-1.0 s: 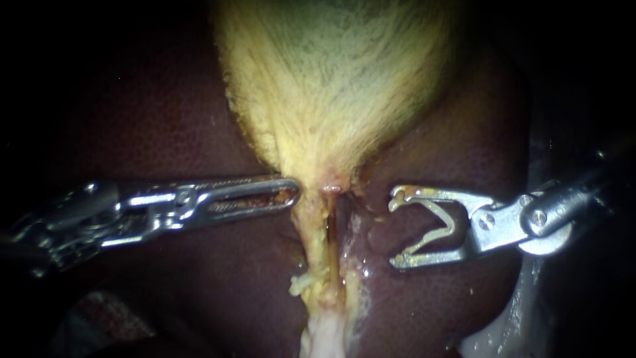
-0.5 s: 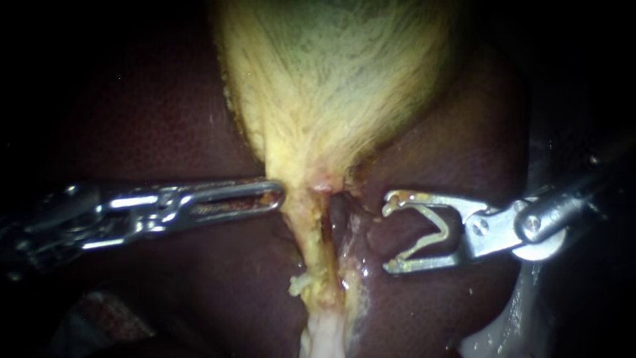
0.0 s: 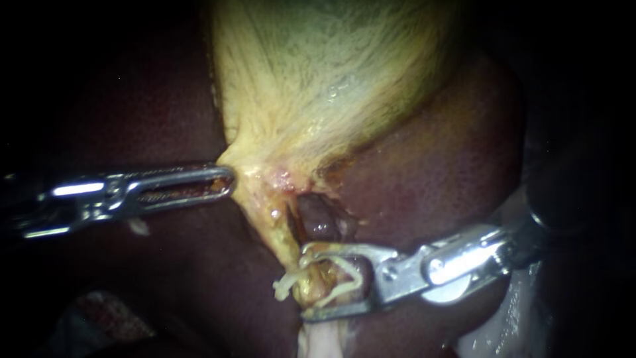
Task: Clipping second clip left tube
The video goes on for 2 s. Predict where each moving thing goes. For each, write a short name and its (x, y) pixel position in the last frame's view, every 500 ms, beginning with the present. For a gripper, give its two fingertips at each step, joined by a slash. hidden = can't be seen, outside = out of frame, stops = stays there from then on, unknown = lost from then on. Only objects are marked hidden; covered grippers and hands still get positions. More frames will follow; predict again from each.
white surgical clip: (332, 279) (313, 263) (312, 256) (299, 268) (287, 281)
left gripper: (236, 176)/(233, 187) (234, 181)/(232, 192) (234, 187)/(232, 198) (240, 188)/(238, 199) (247, 189)/(245, 201)
right gripper: (301, 248)/(302, 315) (284, 234)/(285, 296) (288, 228)/(283, 286) (276, 251)/(272, 289) (265, 275)/(261, 292)

